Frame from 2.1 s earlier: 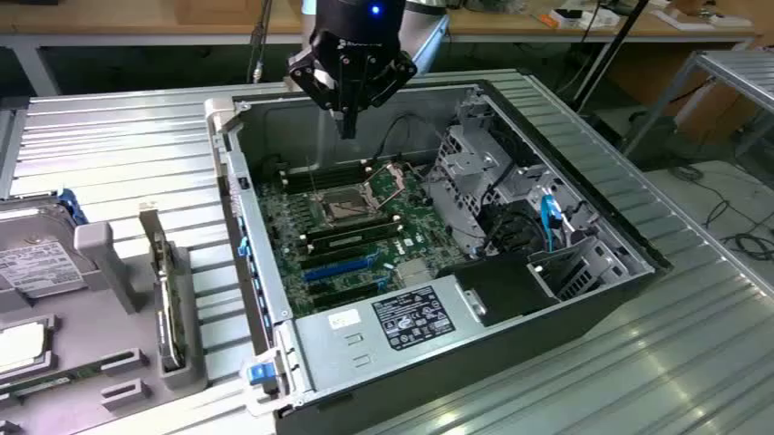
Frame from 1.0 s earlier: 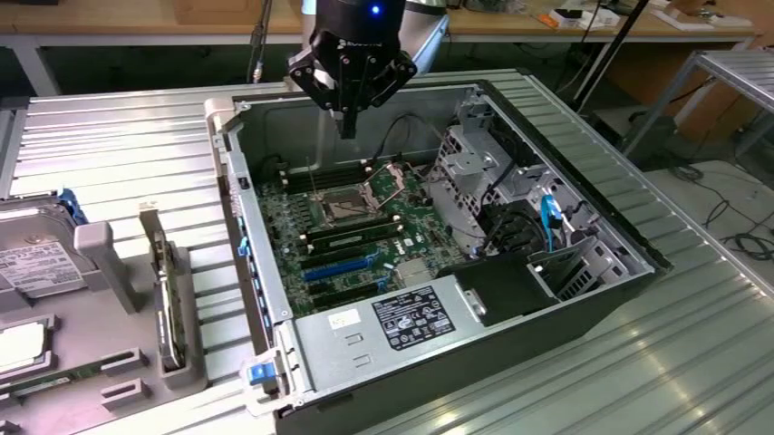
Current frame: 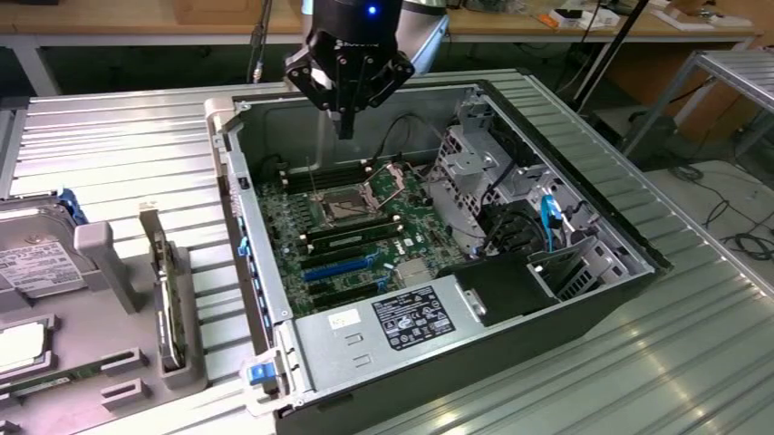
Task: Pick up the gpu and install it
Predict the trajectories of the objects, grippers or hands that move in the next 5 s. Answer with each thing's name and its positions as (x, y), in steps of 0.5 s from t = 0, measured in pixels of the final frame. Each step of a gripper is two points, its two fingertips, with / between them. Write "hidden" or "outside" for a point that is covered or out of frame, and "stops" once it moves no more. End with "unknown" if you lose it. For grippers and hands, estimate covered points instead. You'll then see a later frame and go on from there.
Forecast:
gripper: (343, 133)/(343, 133) (342, 133)/(342, 133) (341, 133)/(341, 133) (339, 134)/(338, 134) (335, 135)/(334, 135) (332, 135)/(332, 135) (329, 136)/(329, 136) (327, 136)/(326, 136) stops

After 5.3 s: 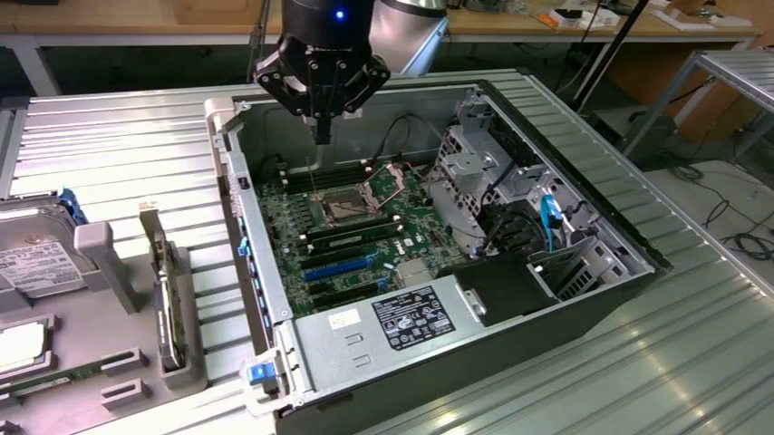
gripper: (321, 138)/(320, 138) (319, 139)/(318, 139) (316, 140)/(316, 140) (314, 141)/(314, 141) (312, 142)/(311, 142) (310, 143)/(310, 143) (309, 143)/(308, 143) (307, 144)/(306, 144) (304, 145)/(304, 145) stops

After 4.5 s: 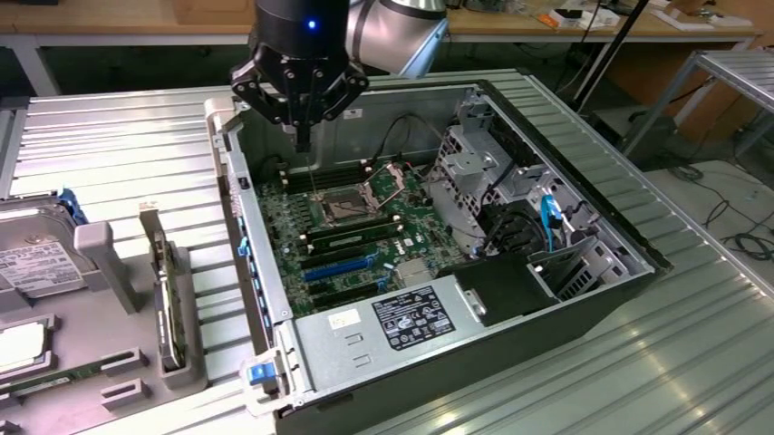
gripper: (302, 146)/(301, 146) (300, 146)/(299, 146) (298, 147)/(297, 147) (295, 148)/(295, 148) (291, 149)/(291, 149) (287, 150)/(287, 150) (283, 152)/(282, 152) (280, 153)/(279, 153) (276, 154)/(276, 154) (273, 155)/(272, 155) (269, 157)/(268, 157)

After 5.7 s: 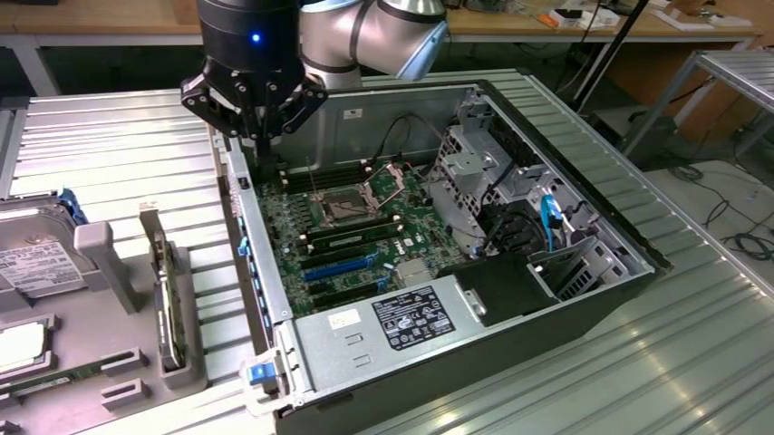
gripper: (263, 159)/(262, 159) (260, 160)/(260, 160) (258, 162)/(257, 162) (255, 163)/(254, 163) (252, 165)/(251, 165) (248, 168)/(247, 168) (245, 170)/(244, 170) (241, 172)/(241, 172) (239, 174)/(238, 174) (235, 177)/(234, 177) (232, 180)/(231, 180)

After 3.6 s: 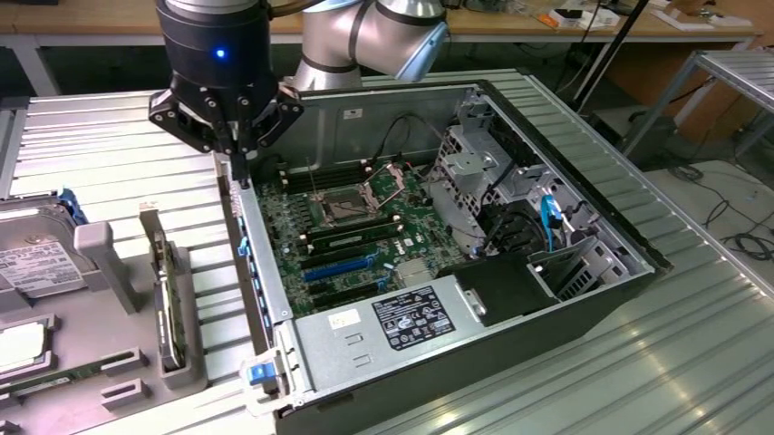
gripper: (240, 173)/(240, 173) (238, 175)/(237, 175) (234, 178)/(233, 178) (231, 180)/(230, 180) (228, 183)/(227, 183) (224, 186)/(223, 186) (221, 189)/(220, 189) (216, 196)/(215, 196) (209, 203)/(209, 203) (202, 209)/(201, 209) (196, 213)/(196, 213)

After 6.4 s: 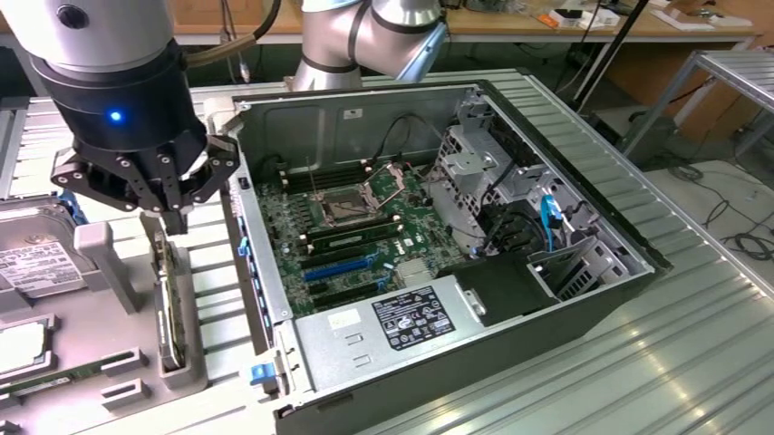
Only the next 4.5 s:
gripper: (178, 227)/(178, 227) (171, 233)/(170, 233) (164, 239)/(163, 239) (156, 244)/(155, 244) (147, 250)/(146, 250) stops

